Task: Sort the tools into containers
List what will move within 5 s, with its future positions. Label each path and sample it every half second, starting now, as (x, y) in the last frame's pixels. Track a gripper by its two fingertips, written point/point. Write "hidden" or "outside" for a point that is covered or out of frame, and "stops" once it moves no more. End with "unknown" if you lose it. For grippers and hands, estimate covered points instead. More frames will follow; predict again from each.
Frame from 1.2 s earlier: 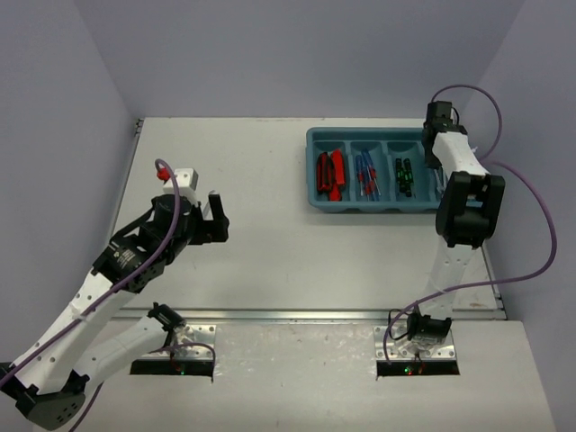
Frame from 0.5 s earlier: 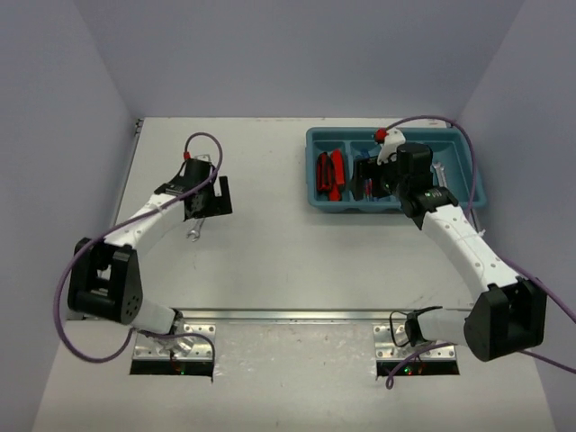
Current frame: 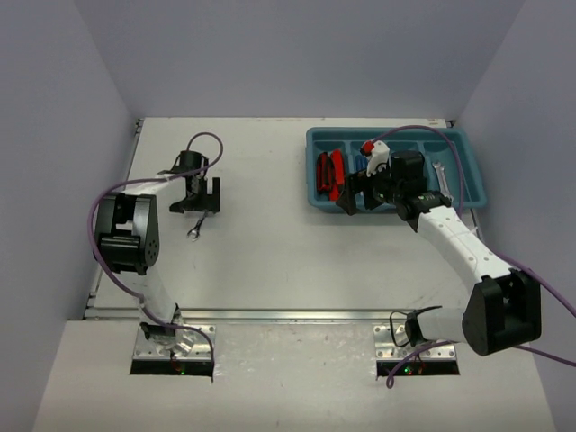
silver open-end wrench: (203, 215) (203, 218) (205, 222) (226, 226) (252, 212) (261, 213) (365, 169) (432, 173) (443, 179) hidden (443, 179)
robot's left gripper: (185, 211)/(213, 213) (205, 211)/(205, 211) (201, 222)/(202, 222) (224, 221)/(226, 221) (250, 208)/(252, 207) (245, 206)/(262, 199) (192, 193)/(226, 189) (205, 222)/(237, 226) (204, 218)/(236, 222) (174, 213)/(209, 208) (167, 217)/(202, 211)
robot's right gripper: (337, 201)/(361, 189) (336, 200)/(359, 187) (327, 202)/(348, 191) (286, 227)/(298, 215) (259, 239)/(269, 229) (253, 222)/(253, 222) (383, 165)/(383, 165) (448, 162)/(448, 162) (438, 152)/(461, 148) (398, 181)/(435, 181) (401, 230)/(437, 230)

